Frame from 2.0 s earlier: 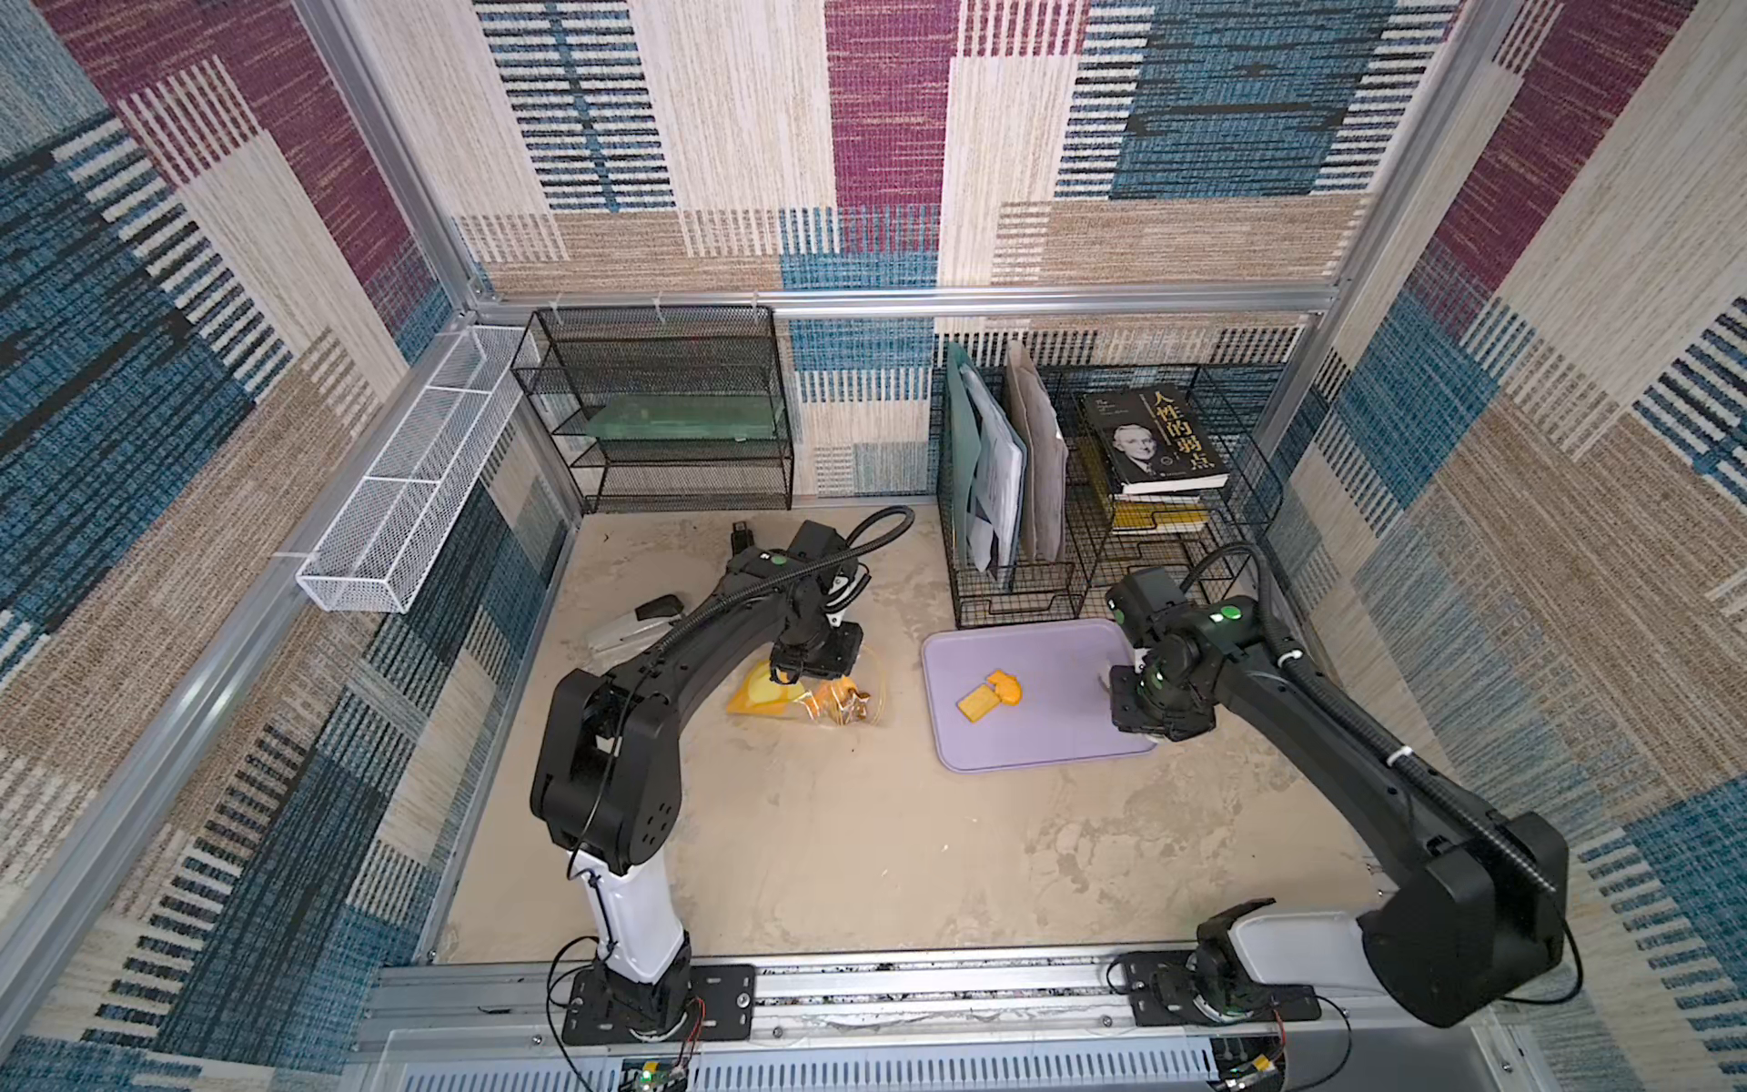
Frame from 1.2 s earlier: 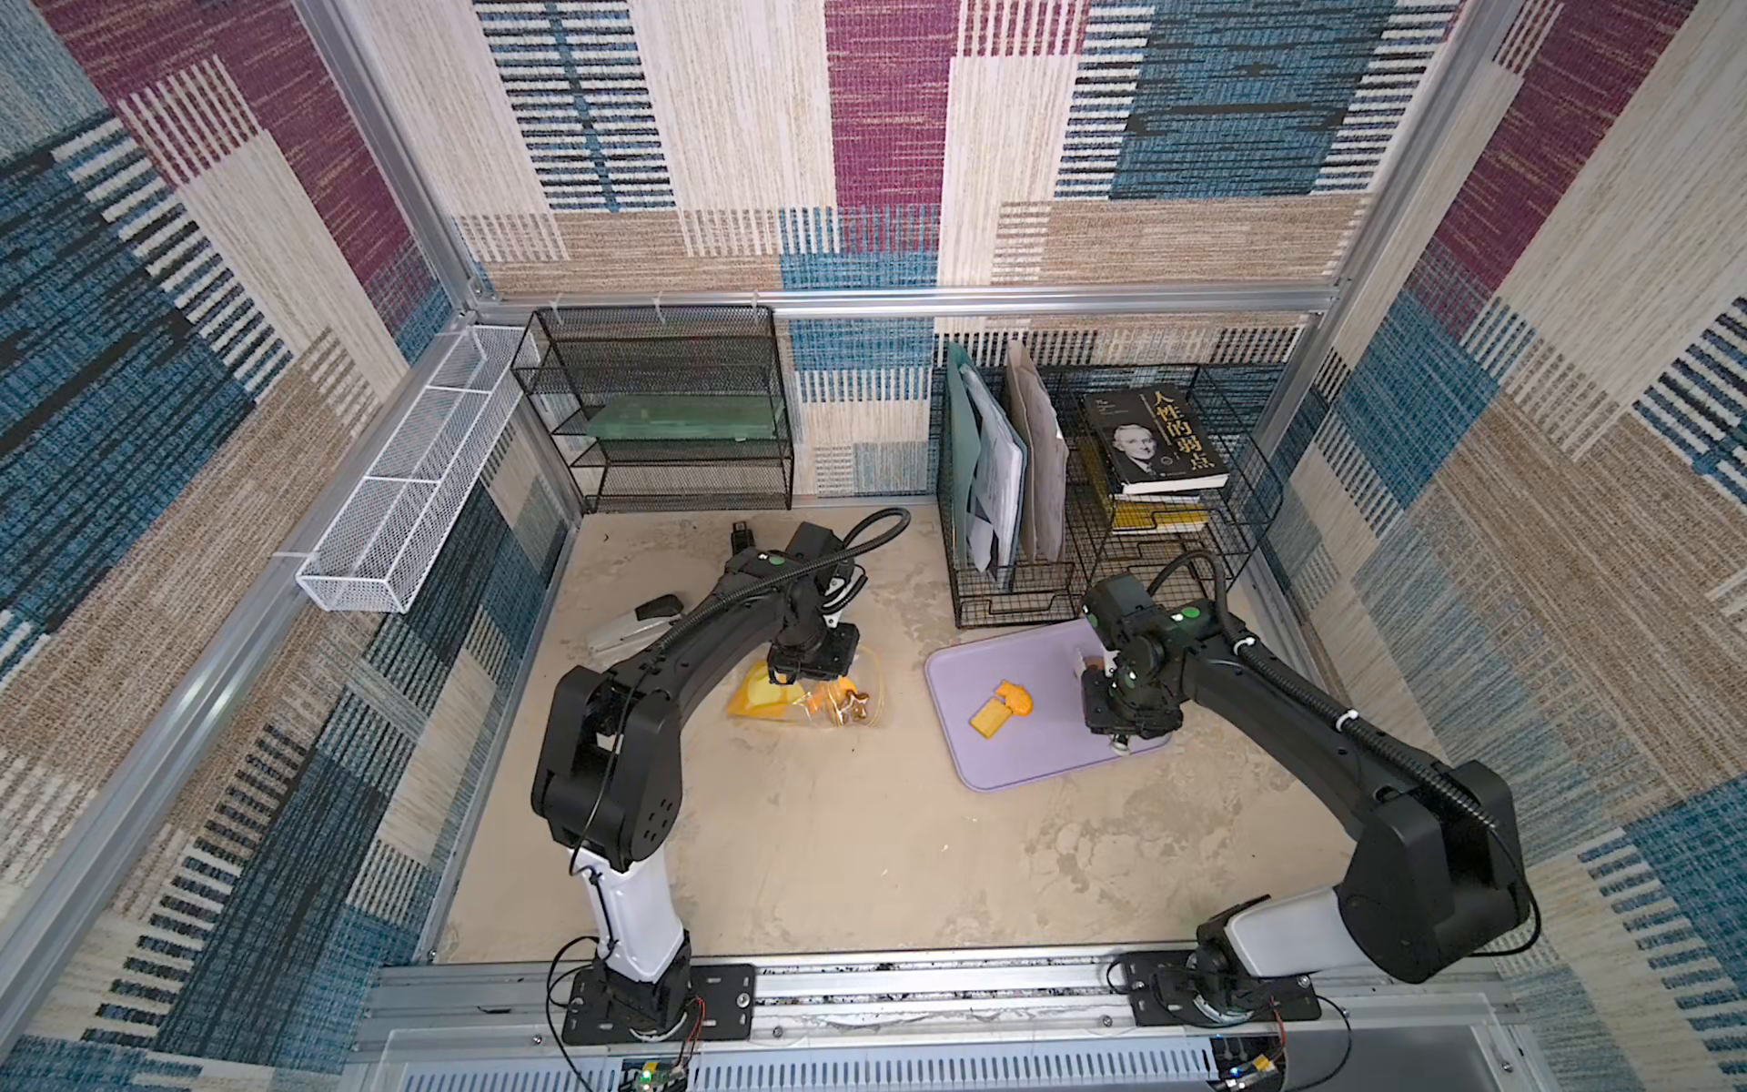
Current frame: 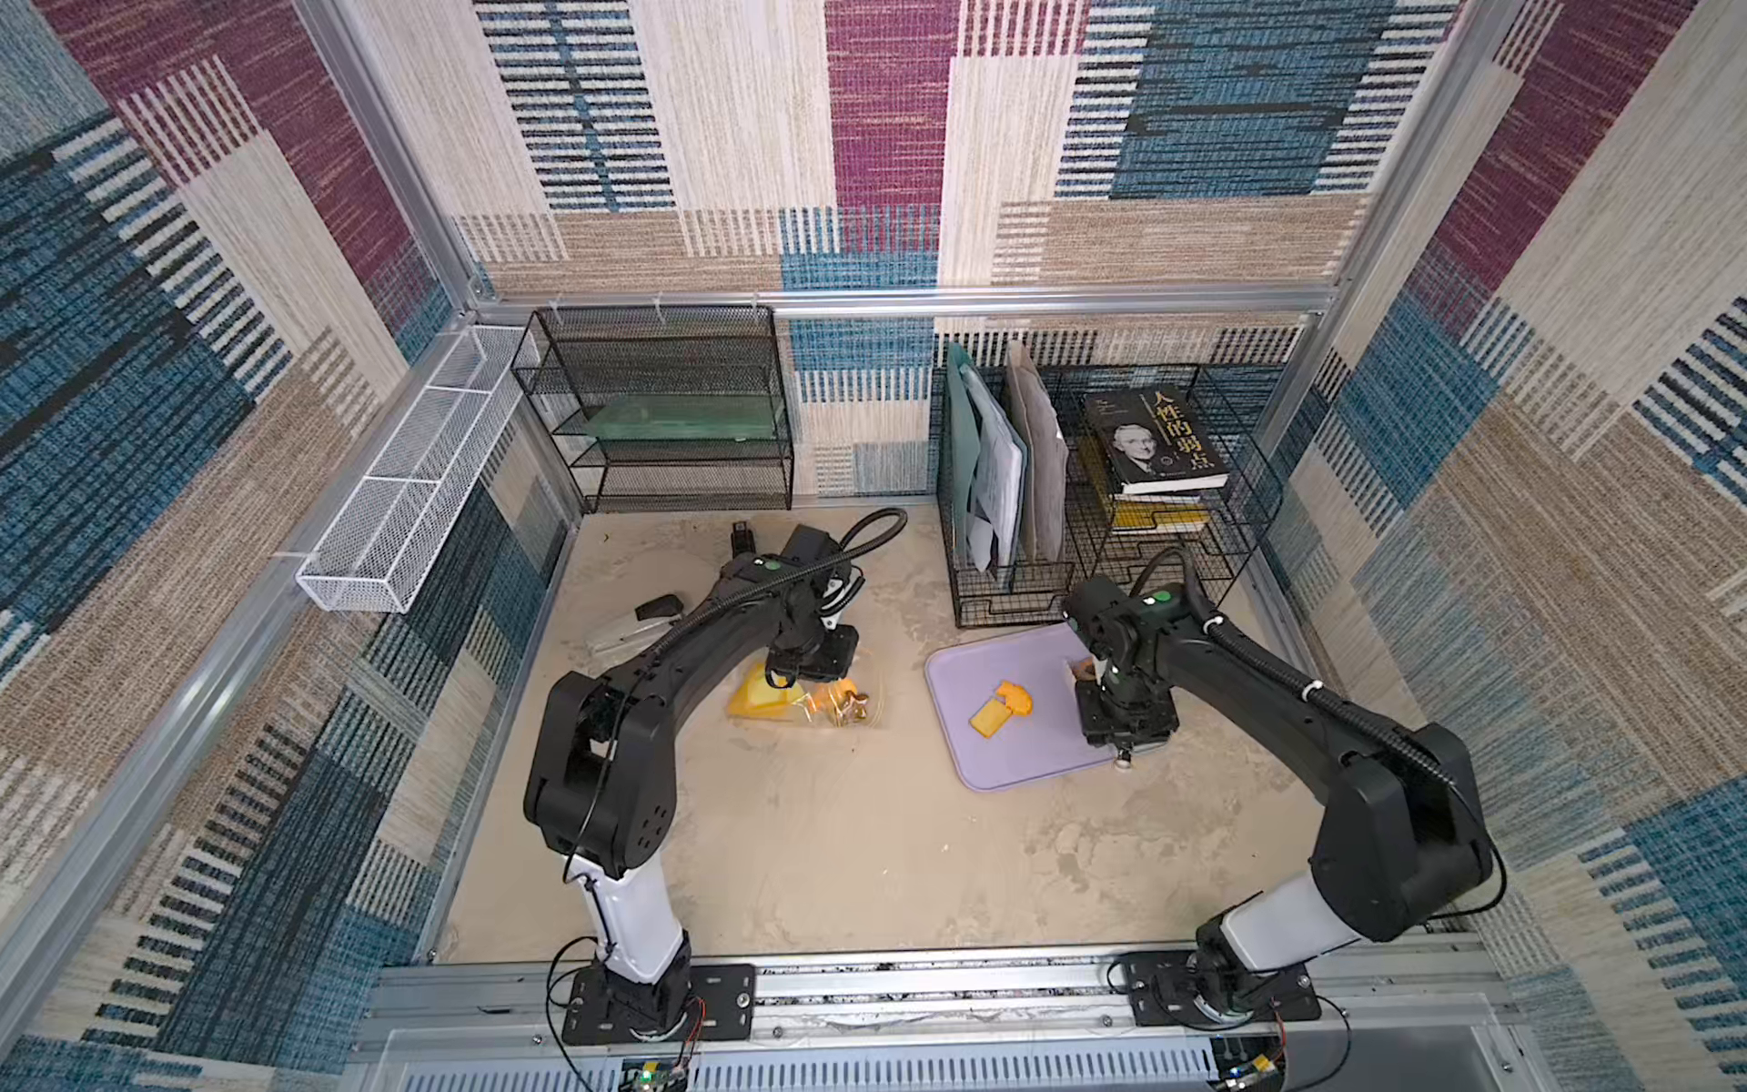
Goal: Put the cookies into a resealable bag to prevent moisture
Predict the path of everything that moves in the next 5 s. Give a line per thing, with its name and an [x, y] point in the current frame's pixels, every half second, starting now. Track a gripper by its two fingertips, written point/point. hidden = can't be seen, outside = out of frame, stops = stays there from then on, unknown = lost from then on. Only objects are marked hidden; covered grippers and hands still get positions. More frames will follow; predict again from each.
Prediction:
metal tongs with white tips: [1111, 707] [1111, 710] [1091, 706] [1082, 706] [1086, 714] [1090, 730] [1092, 751] [1094, 771] [1100, 768] [1111, 754] [1125, 735]
robot's right gripper: [1099, 743]/[1133, 741] [1102, 744]/[1125, 742] [1089, 733]/[1121, 729] [1079, 740]/[1110, 734] [1079, 754]/[1110, 748] [1087, 756]/[1110, 752] [1077, 741]/[1108, 734] [1091, 799]/[1119, 795] [1078, 804]/[1134, 802] [1060, 768]/[1121, 778] [1078, 749]/[1115, 756]

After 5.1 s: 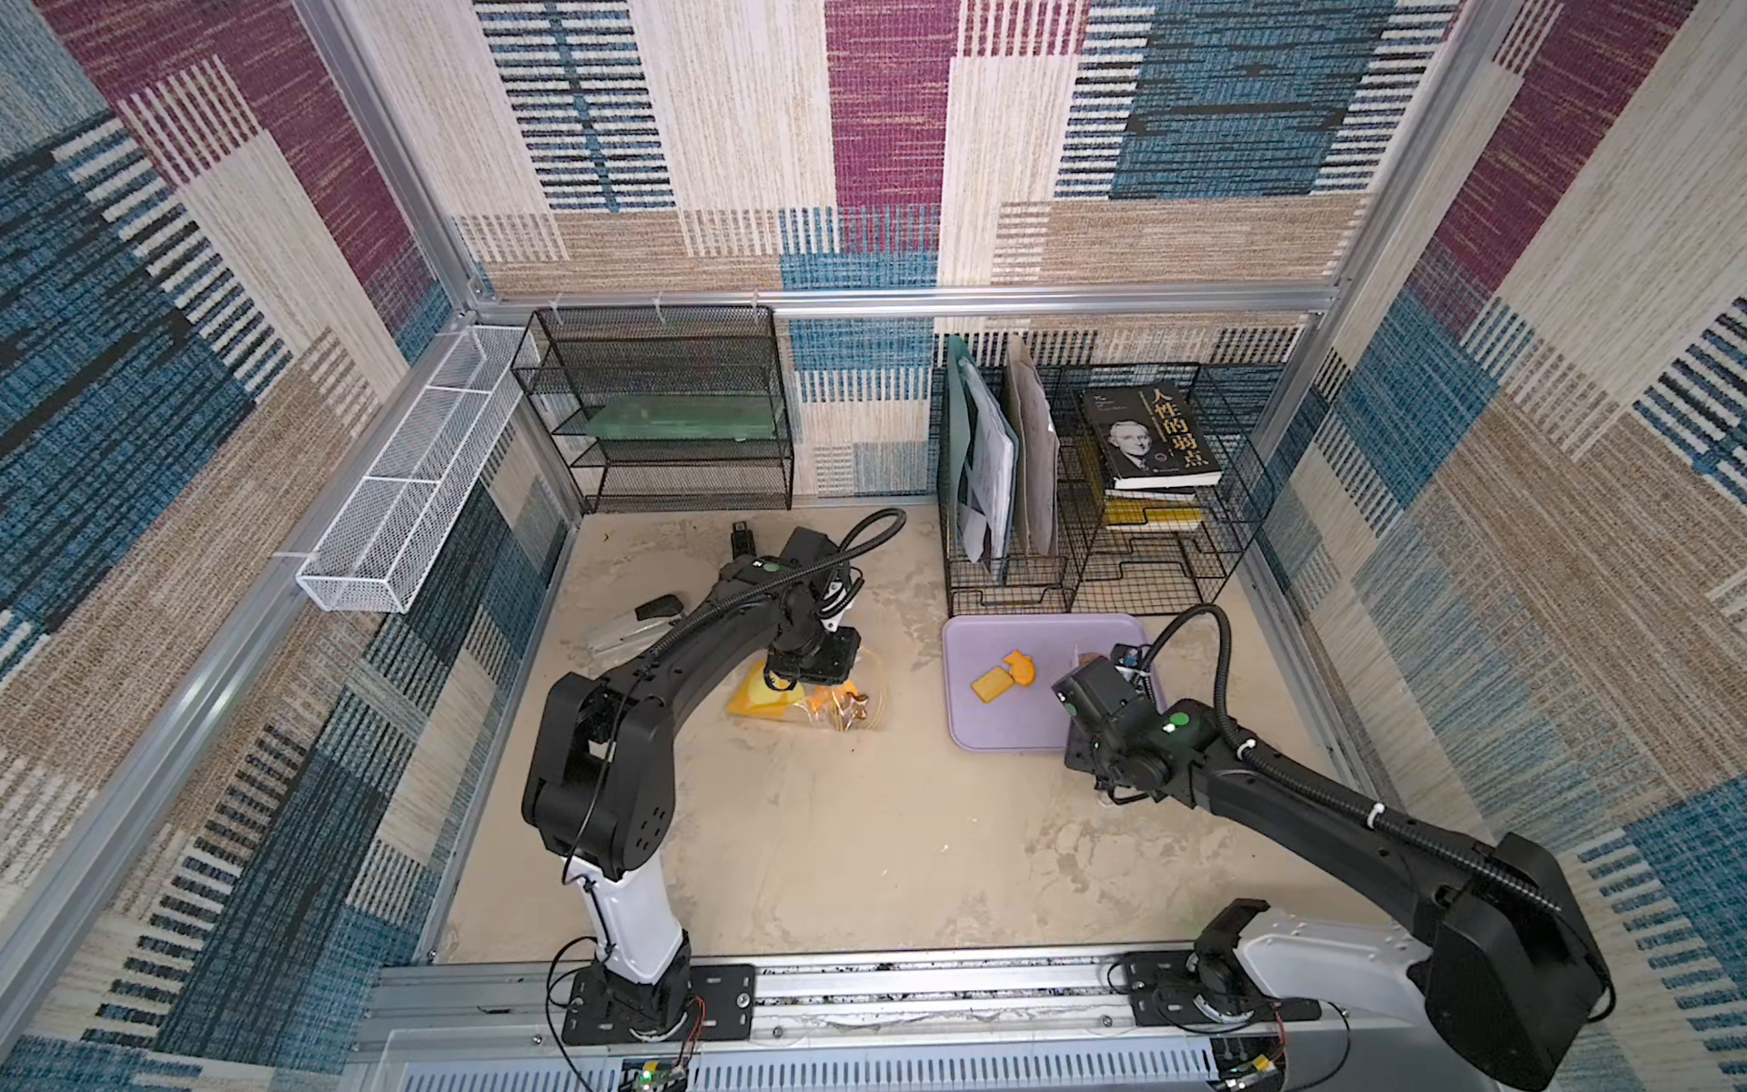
metal tongs with white tips: [1127, 732] [1114, 704] [1103, 704] [1117, 710] [1112, 703] [1104, 693] [1061, 693] [973, 710] [951, 714] [979, 708] [1007, 701]
brown round cookie: [1092, 663] [1089, 666] [1086, 666] [1086, 669] [1086, 667] [1084, 660] [1036, 660] [931, 679] [879, 688] [870, 688] [861, 688]
robot's right gripper: [1079, 738]/[1118, 746] [1094, 721]/[1143, 726] [1083, 728]/[1129, 729] [1096, 743]/[1138, 743] [1088, 732]/[1119, 733] [1089, 710]/[1118, 711] [1064, 717]/[1092, 717] [960, 737]/[983, 734] [906, 725]/[927, 724] [908, 719]/[932, 716] [988, 708]/[1015, 706]

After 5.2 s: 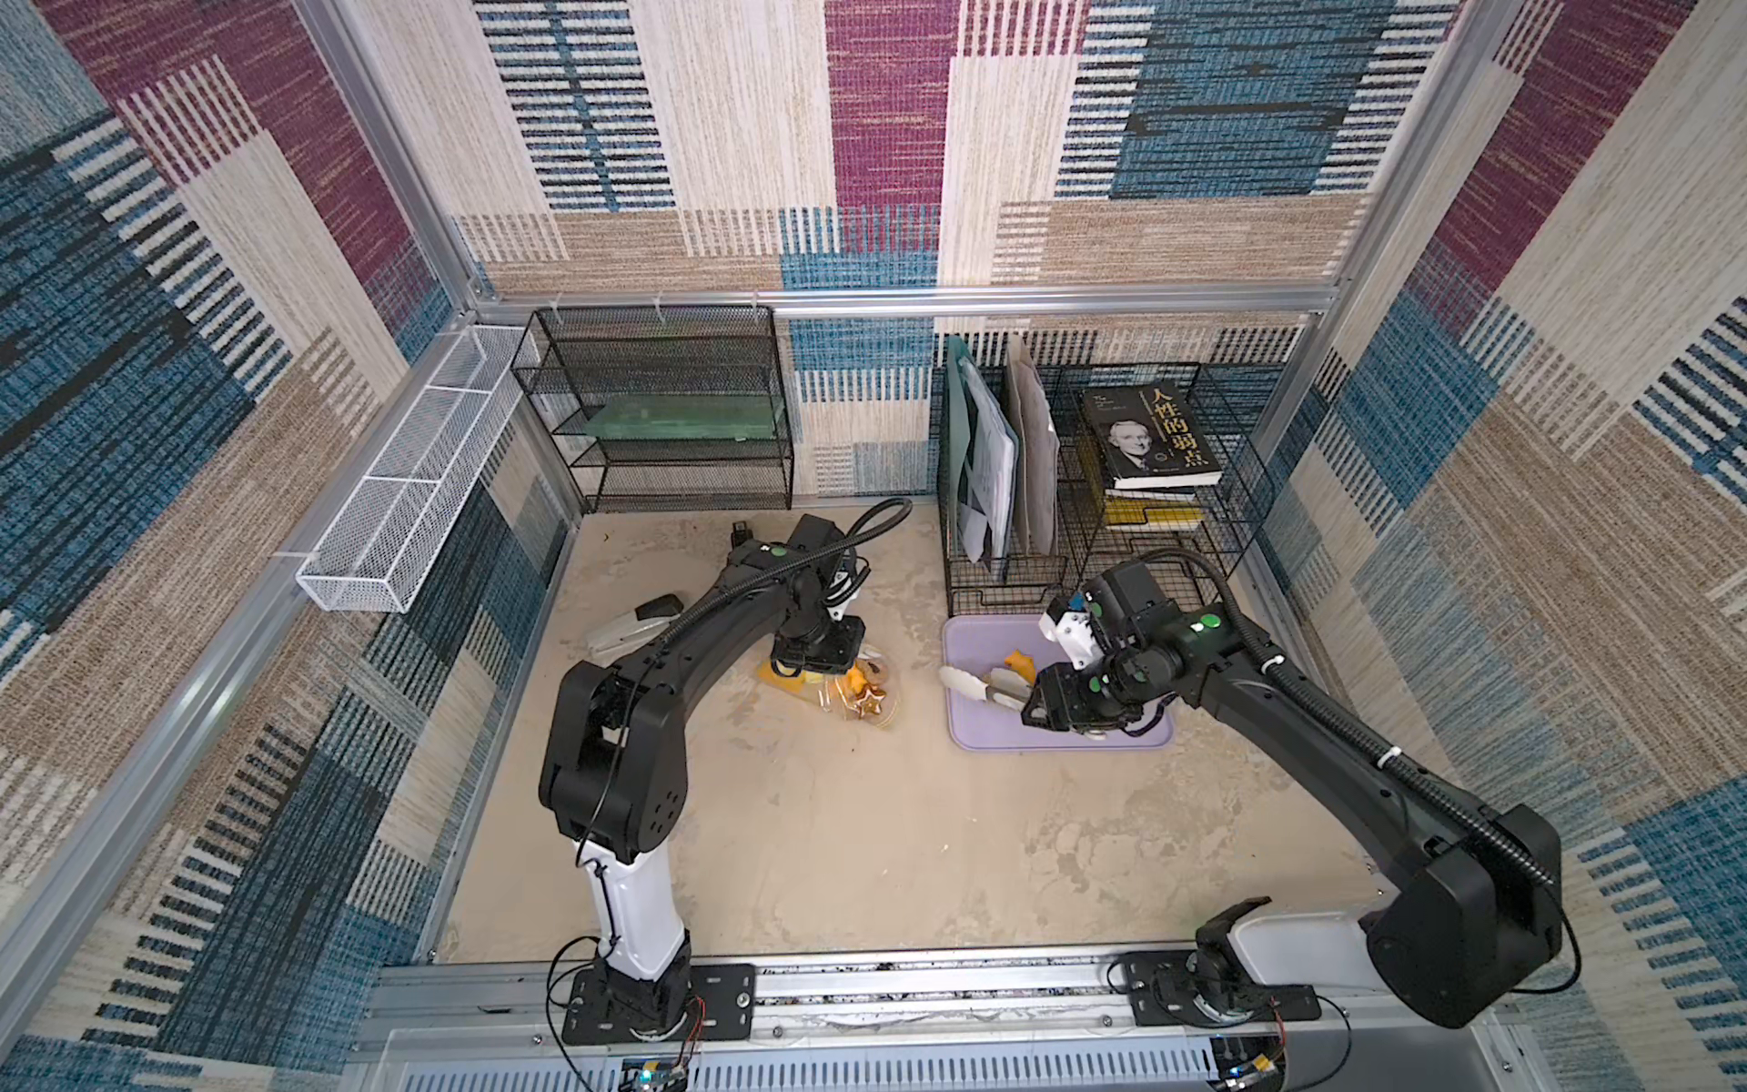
metal tongs with white tips: [1018, 699] [1051, 695] [1064, 690] [1077, 682] [1092, 683] [1099, 689] [1085, 688] [1015, 693] [938, 720] [943, 734] [934, 715]
orange cookie: [1021, 669] [1021, 669] [1027, 664] [1038, 662] [1054, 663] [1069, 662] [1058, 653] [974, 658] [875, 685] [865, 683] [860, 678]
robot's right gripper: [1025, 718]/[1057, 718] [1050, 700]/[1083, 697] [1056, 704]/[1089, 699] [1072, 695]/[1106, 693] [1080, 701]/[1114, 700] [1077, 716]/[1112, 715] [1088, 715]/[1110, 715] [1009, 714]/[1028, 711] [935, 737]/[951, 732] [959, 754]/[975, 749] [951, 728]/[967, 725]

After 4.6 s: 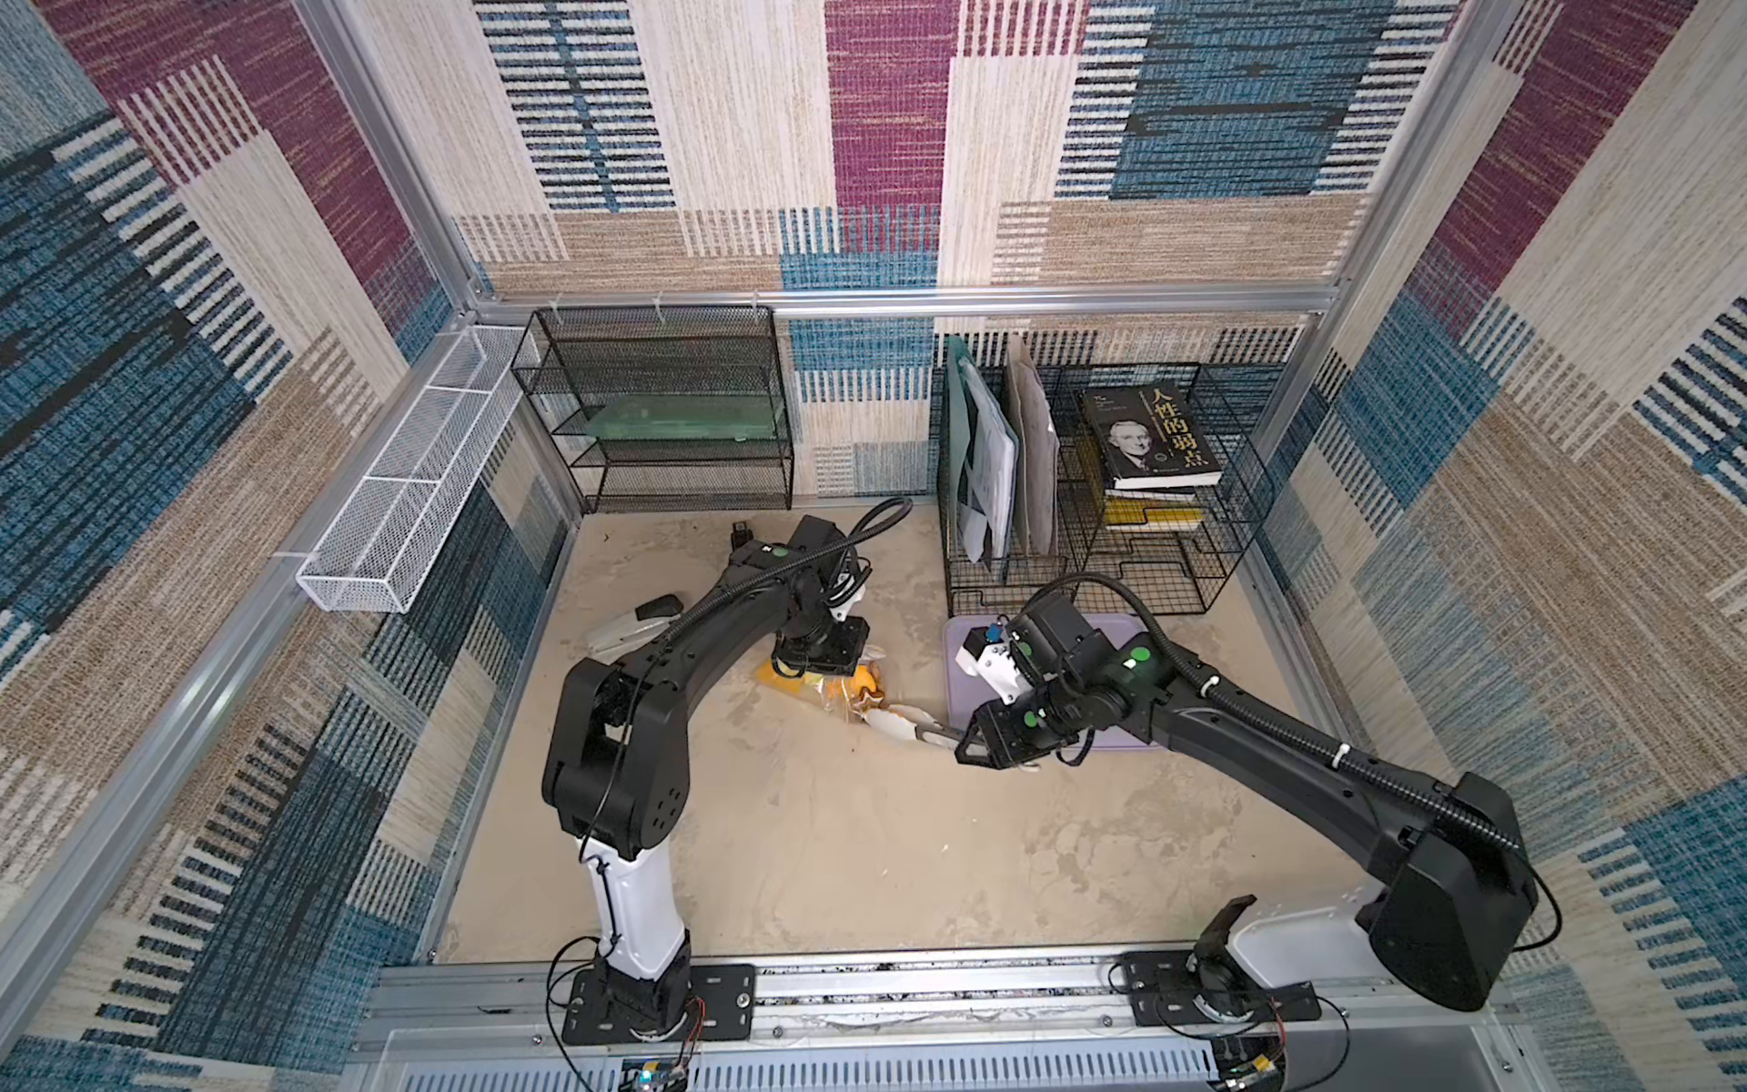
clear resealable bag: [824, 682] [824, 685] [832, 679] [837, 664] [837, 649] [836, 656] stops
metal tongs with white tips: [944, 737] [931, 710] [919, 686] [951, 666] [1040, 674] [1035, 687] [1032, 694] [1040, 698] [1037, 692] [991, 682] [942, 693]
yellow rectangular cookie: hidden hidden hidden hidden [1010, 663] [1006, 663] [1009, 661] [1016, 658] [1013, 659] [953, 647] [894, 661]
robot's left gripper: [852, 672]/[852, 672] [850, 671]/[851, 671] [855, 660]/[856, 660] [849, 641]/[849, 641] [848, 611]/[849, 611] [846, 641]/[846, 641] stops
robot's right gripper: [959, 756]/[976, 752] [943, 726]/[959, 723] [906, 706]/[930, 703] [945, 695]/[966, 688] [1058, 692]/[1086, 690] [1031, 695]/[1066, 692] [1027, 716]/[1059, 711] [1035, 720]/[1065, 717] [1037, 707]/[1064, 705] [1000, 699]/[1023, 695] [953, 713]/[973, 708]

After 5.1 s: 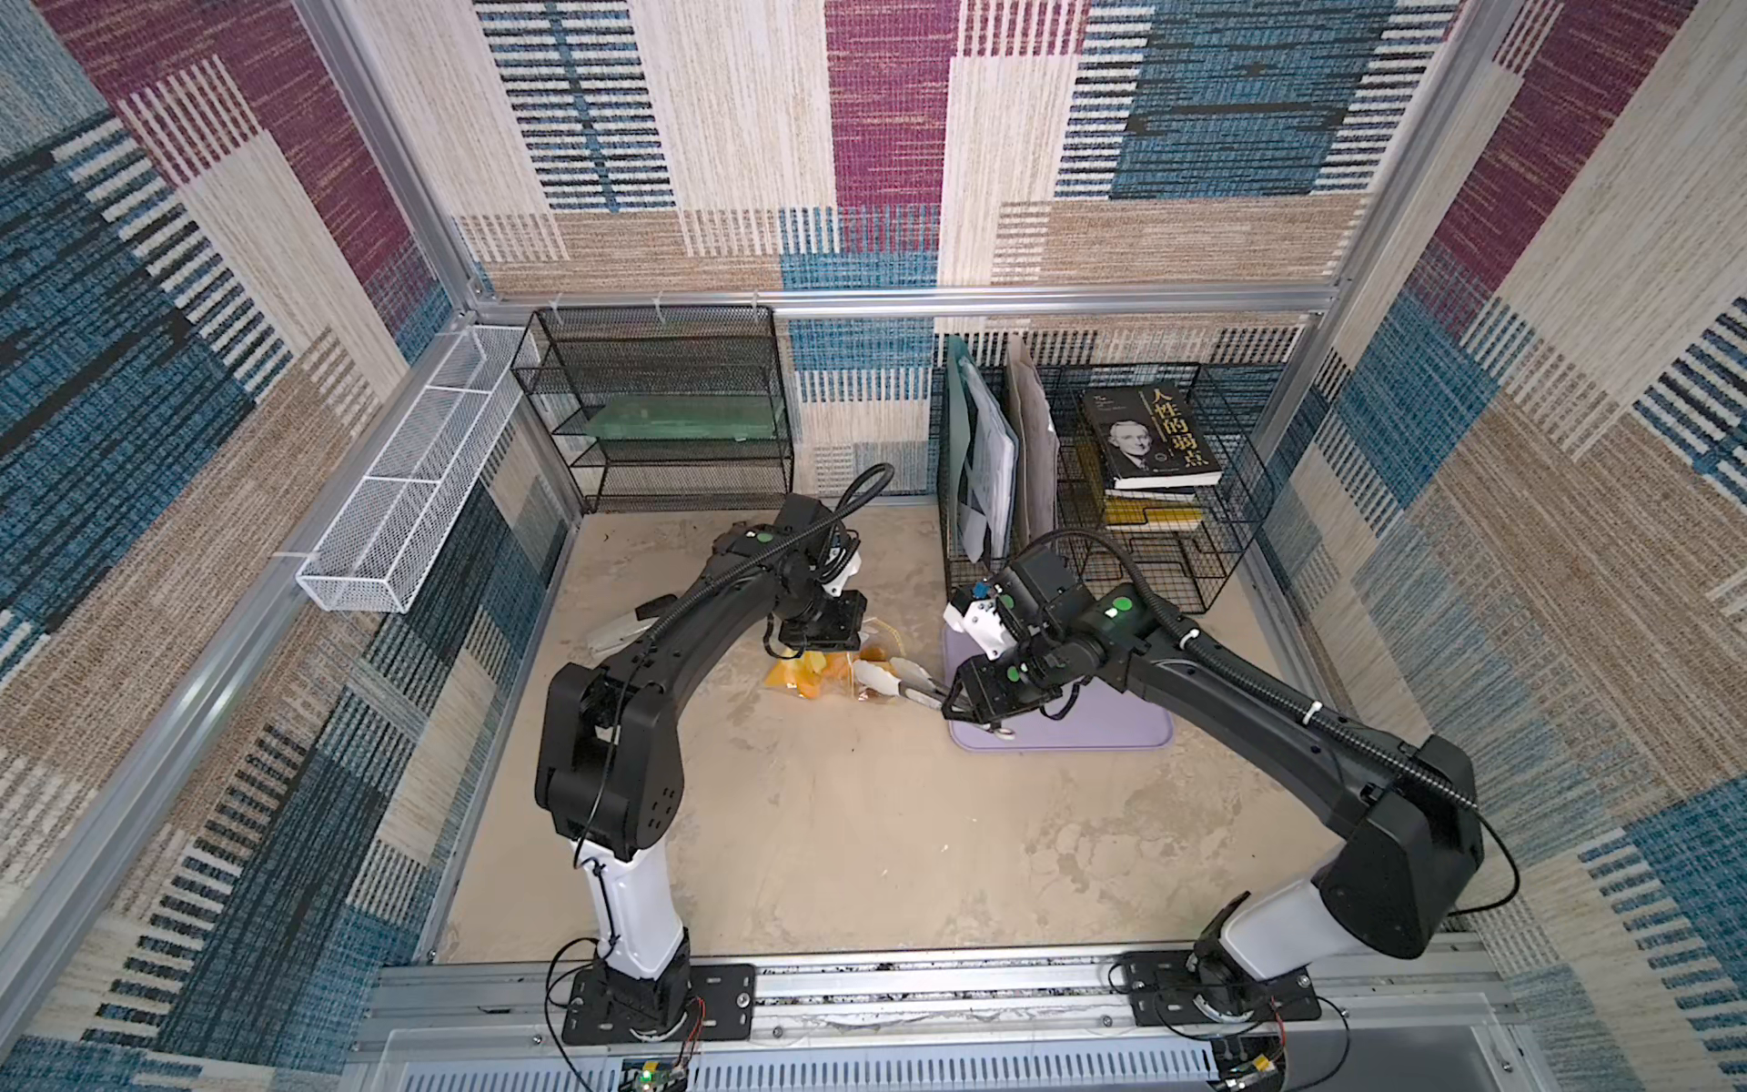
clear resealable bag: [835, 663] [835, 663] [835, 661] [835, 653] [846, 659] [851, 665] [858, 672] [865, 667] stops
metal tongs with white tips: [931, 696] [925, 677] [931, 669] [1038, 692] stops
orange cookie: [843, 666] [841, 666] [841, 666] [838, 658] [849, 669] [854, 676] [858, 683] [868, 681] stops
robot's left gripper: [858, 646]/[859, 646] [857, 647]/[857, 647] [854, 642]/[855, 642] [849, 626]/[850, 626] [848, 622]/[849, 622] [854, 633]/[854, 633] [859, 631]/[859, 630] [844, 655]/[868, 652] [787, 588]/[844, 589] [823, 607]/[860, 610] [848, 597]/[884, 608]
robot's right gripper: [946, 712]/[967, 707] [937, 692]/[958, 689] [943, 682]/[965, 679] [1047, 707]/[1071, 707] [1047, 726]/[1083, 729] [979, 674]/[1041, 675] [902, 668]/[928, 669] [898, 620]/[899, 620] stops

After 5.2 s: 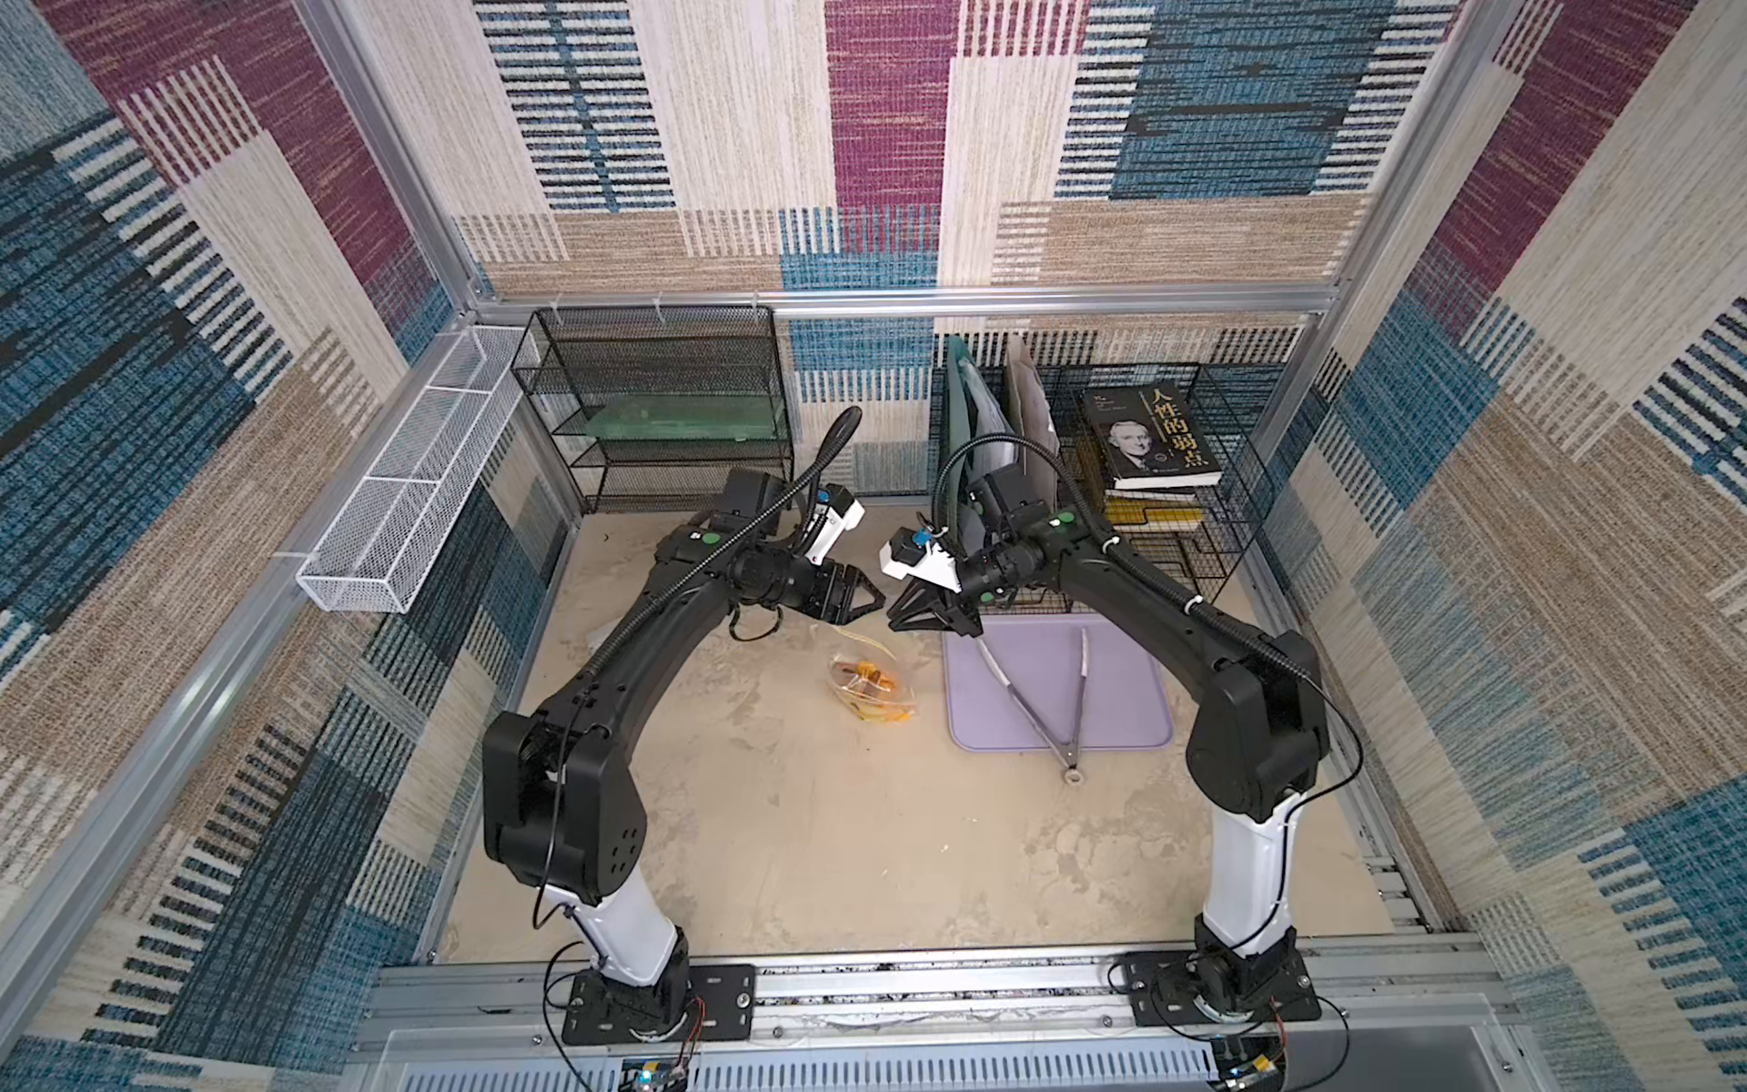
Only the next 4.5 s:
clear resealable bag: [871, 677] [860, 685] [857, 685] [868, 682] [906, 702] [920, 710] [912, 702] [912, 699] [912, 723] [909, 721]
orange cookie: [873, 680] [873, 691] [871, 691] [871, 699] [928, 721] [928, 729] [923, 721] [917, 718] [914, 737] [912, 734]
yellow rectangular cookie: [873, 693] [865, 696] [863, 696] [868, 704] [923, 729] [923, 737] [914, 732] [909, 723] [906, 743] [901, 740]
robot's left gripper: [852, 591]/[883, 602] [799, 569]/[834, 579] [746, 597]/[786, 602] [723, 588]/[761, 590] [750, 575]/[795, 595] [824, 645]/[858, 695] [868, 680]/[904, 737] [889, 671]/[890, 672] [903, 685]/[904, 686] [891, 686]/[891, 686]
robot's right gripper: [892, 625]/[891, 616] [901, 667]/[915, 617] [898, 745]/[937, 682] [889, 692]/[902, 675] [929, 640]/[930, 640] [927, 640]/[927, 639] [936, 637]/[936, 637] [949, 655]/[965, 633] [943, 674]/[954, 599] [912, 677]/[904, 640]

